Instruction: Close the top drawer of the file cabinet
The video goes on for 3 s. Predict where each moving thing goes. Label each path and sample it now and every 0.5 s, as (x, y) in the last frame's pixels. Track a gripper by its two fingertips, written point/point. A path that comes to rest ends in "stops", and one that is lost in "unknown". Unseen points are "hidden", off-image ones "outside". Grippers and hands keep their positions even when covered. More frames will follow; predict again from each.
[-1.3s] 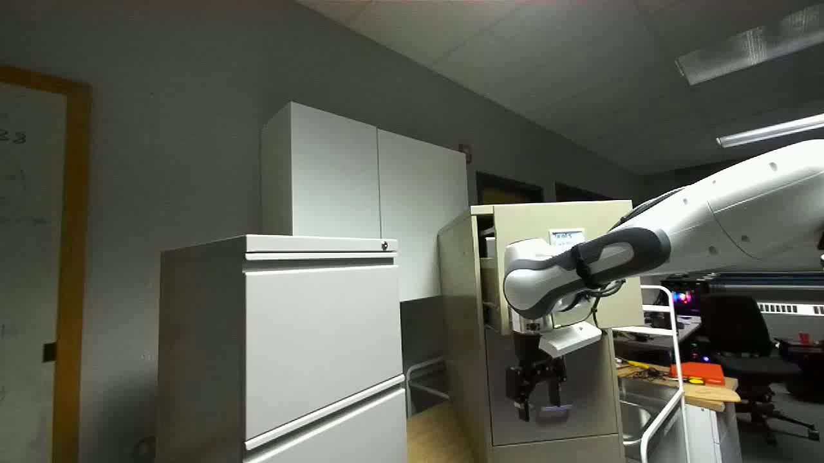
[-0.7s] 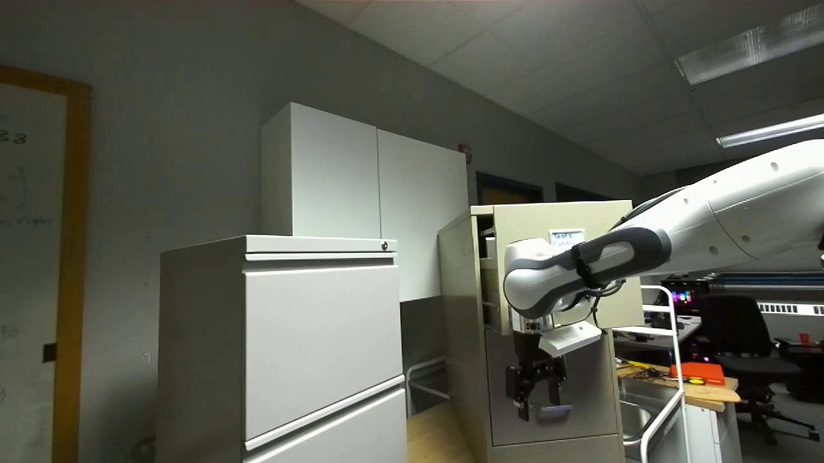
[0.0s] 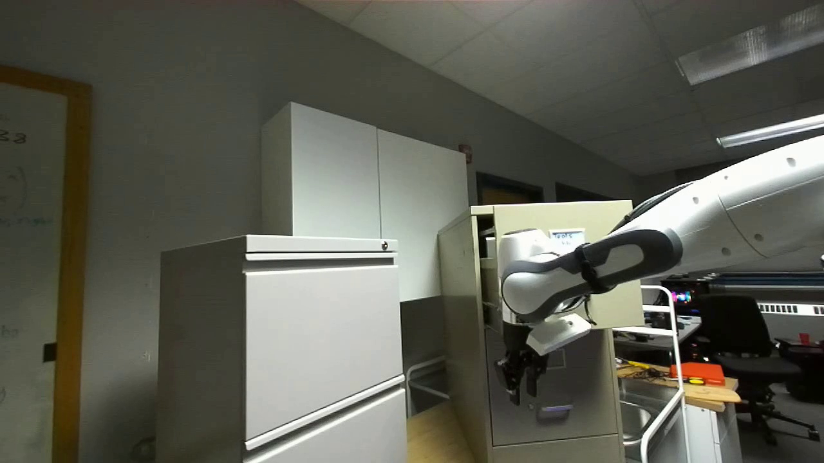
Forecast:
beige file cabinet drawer: (560, 268) (560, 268) (560, 268) (560, 268) (556, 267) (550, 266) (543, 265)
gripper: (533, 393)/(517, 402) (518, 364)/(517, 364) (534, 318)/(534, 318) (525, 290)/(525, 290) (522, 290)/(521, 290) (513, 288)/(513, 288) (507, 287)/(507, 287)

